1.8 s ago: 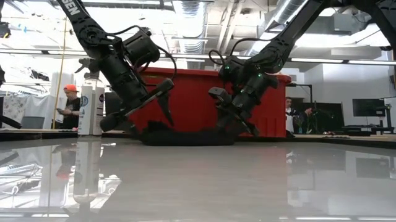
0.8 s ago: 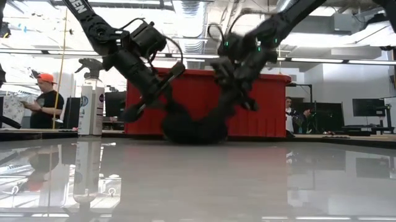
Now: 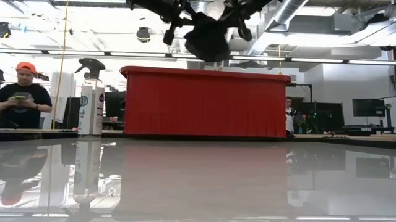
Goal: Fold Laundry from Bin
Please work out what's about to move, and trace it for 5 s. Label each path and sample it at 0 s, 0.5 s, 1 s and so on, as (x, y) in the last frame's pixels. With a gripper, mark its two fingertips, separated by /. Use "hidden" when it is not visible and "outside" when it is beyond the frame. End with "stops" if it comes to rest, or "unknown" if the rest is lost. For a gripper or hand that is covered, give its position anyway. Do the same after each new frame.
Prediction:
folded black garment: (208, 40) (191, 60) hidden hidden hidden hidden hidden hidden hidden hidden hidden
left gripper: (198, 23)/(199, 20) (178, 48)/(181, 45) (168, 93)/(171, 90) (161, 99)/(170, 94) (158, 94)/(174, 88) (166, 80)/(181, 73) (175, 59)/(183, 45) outside outside outside outside
right gripper: (219, 27)/(217, 23) (206, 53)/(204, 50) (210, 94)/(208, 91) (224, 97)/(214, 91) (230, 91)/(217, 81) (234, 74)/(224, 64) (236, 47)/(233, 38) outside outside outside outside

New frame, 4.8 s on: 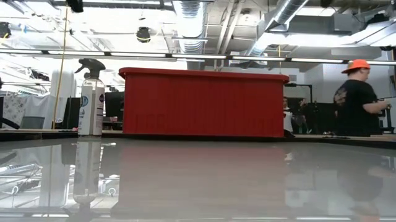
left gripper: outside outside outside (111, 51)/(104, 30) (109, 66)/(103, 46) (108, 75)/(103, 55) stops
right gripper: outside outside outside (314, 32)/(328, 18) (312, 52)/(327, 40) (311, 65)/(325, 53) stops

